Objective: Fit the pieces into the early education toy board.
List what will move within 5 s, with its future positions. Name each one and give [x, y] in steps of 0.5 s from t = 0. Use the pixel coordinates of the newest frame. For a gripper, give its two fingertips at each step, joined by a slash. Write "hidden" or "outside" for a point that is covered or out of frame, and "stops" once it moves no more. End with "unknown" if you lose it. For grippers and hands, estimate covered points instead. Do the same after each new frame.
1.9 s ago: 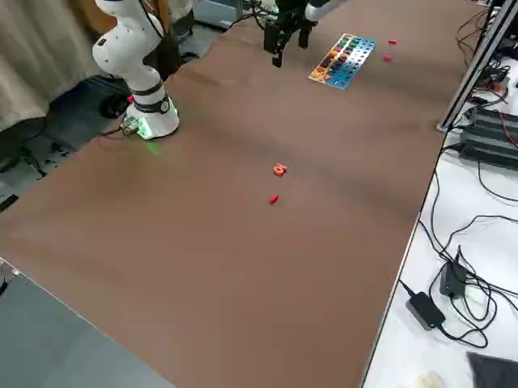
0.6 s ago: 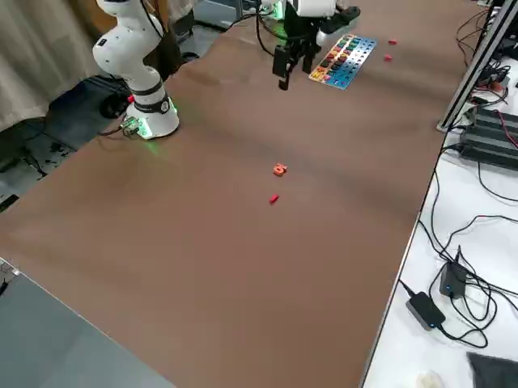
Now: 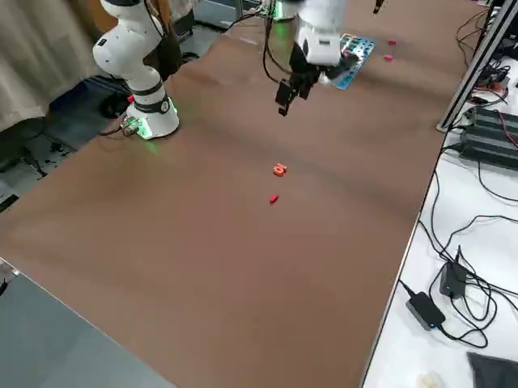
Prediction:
blue number puzzle board: [343, 61] [343, 61] [342, 61] [339, 67] [334, 76] [327, 86] [320, 96] [315, 104] stops
left gripper: [282, 115]/[303, 99] [278, 141]/[294, 128] [274, 167]/[284, 157] [272, 171]/[282, 161] [271, 169]/[281, 160] [271, 171]/[281, 162] [271, 172]/[281, 163] [271, 174]/[281, 165] stops
right gripper: [375, 14]/[377, 11] [368, 25]/[370, 22] [361, 36]/[362, 33] [355, 44]/[357, 42] [350, 52]/[352, 49] [345, 56]/[347, 54] [341, 61]/[343, 59] [341, 64]/[342, 62] [357, 61]/[359, 58] [374, 59]/[376, 55] [387, 57]/[389, 53]

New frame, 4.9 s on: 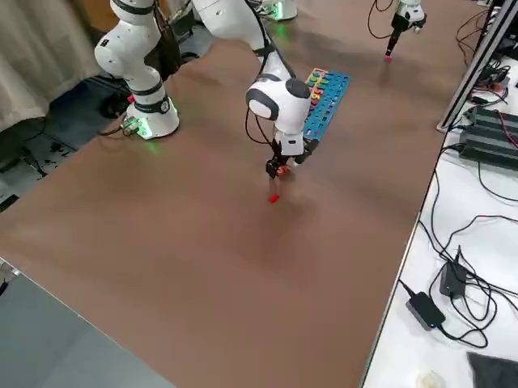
small red bar piece: [388, 58] [388, 58] [388, 58] [388, 58] [388, 58] [388, 58] [388, 58] [388, 58] [388, 56] [388, 53] [363, 51]
right gripper: [387, 57]/[389, 53] [387, 60]/[390, 55] [387, 61]/[390, 57] [387, 61]/[389, 57] [387, 61]/[389, 57] [387, 61]/[389, 57] [387, 61]/[389, 57] [387, 61]/[389, 57] [387, 58]/[389, 54] [388, 55]/[389, 51] [363, 54]/[364, 50]

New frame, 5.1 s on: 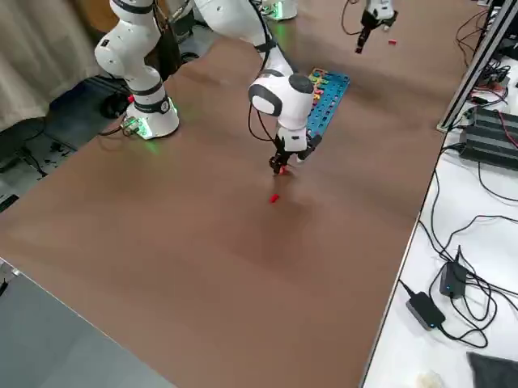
orange-red number piece: [280, 169] [285, 156] [291, 143] [294, 132] [297, 123] [300, 118] [303, 112] [305, 109] [305, 113] [305, 116] [304, 118]
left gripper: [276, 173]/[282, 167] [282, 160]/[288, 154] [287, 147]/[293, 141] [290, 136]/[296, 130] [294, 126]/[299, 120] [297, 121]/[302, 115] [300, 116]/[305, 110] [302, 112]/[307, 107] [303, 116]/[307, 111] [303, 120]/[306, 114] [302, 122]/[305, 116]
right gripper: [358, 53]/[359, 49] [339, 61]/[341, 58] [321, 70]/[322, 66] [319, 70]/[320, 67] stops

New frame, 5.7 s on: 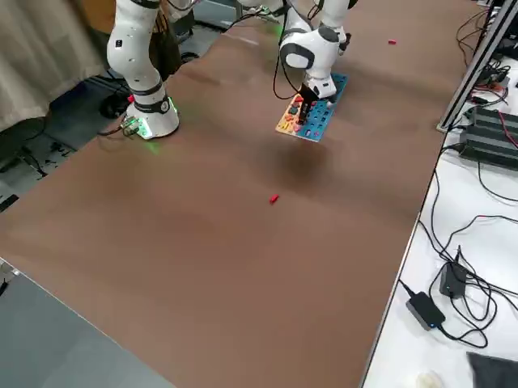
left gripper: [301, 124]/[303, 119] [301, 125]/[303, 119] [300, 125]/[303, 119] [300, 126]/[303, 120] [300, 126]/[303, 120] [300, 127]/[303, 120] [299, 126]/[303, 119] [299, 123]/[303, 117] [299, 121]/[303, 115] [291, 136]/[296, 129] [279, 162]/[284, 155]

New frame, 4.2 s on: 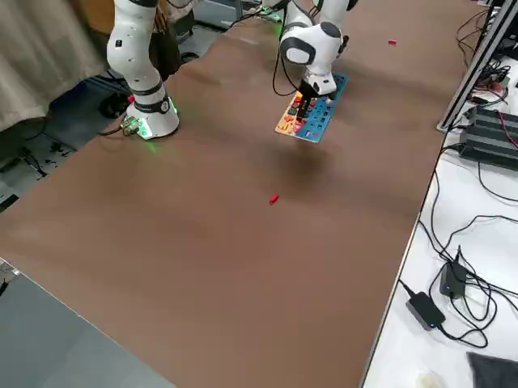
left gripper: [299, 120]/[303, 114] [287, 147]/[291, 140] [274, 173]/[280, 165] [270, 188]/[275, 180] [270, 195]/[276, 187] [270, 202]/[276, 193] stops

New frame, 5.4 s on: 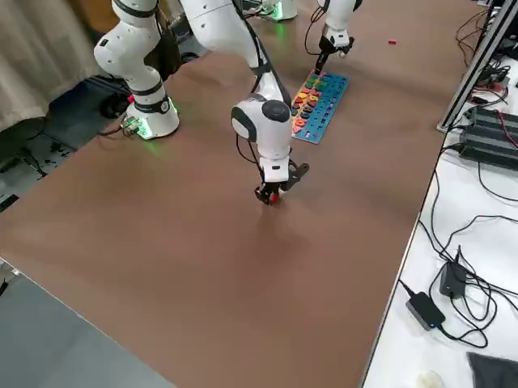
red number one piece: [274, 199] [274, 199] [274, 199] [274, 199] [274, 199] [274, 199] [274, 199] [274, 199] [286, 175] [297, 152] [306, 133]
left gripper: [266, 204]/[277, 196] [268, 204]/[277, 196] [270, 204]/[278, 196] [270, 203]/[277, 197] [271, 203]/[277, 197] [271, 203]/[277, 197] [271, 203]/[277, 197] [271, 203]/[277, 197] [283, 179]/[288, 173] [294, 155]/[299, 149] [303, 136]/[308, 130]

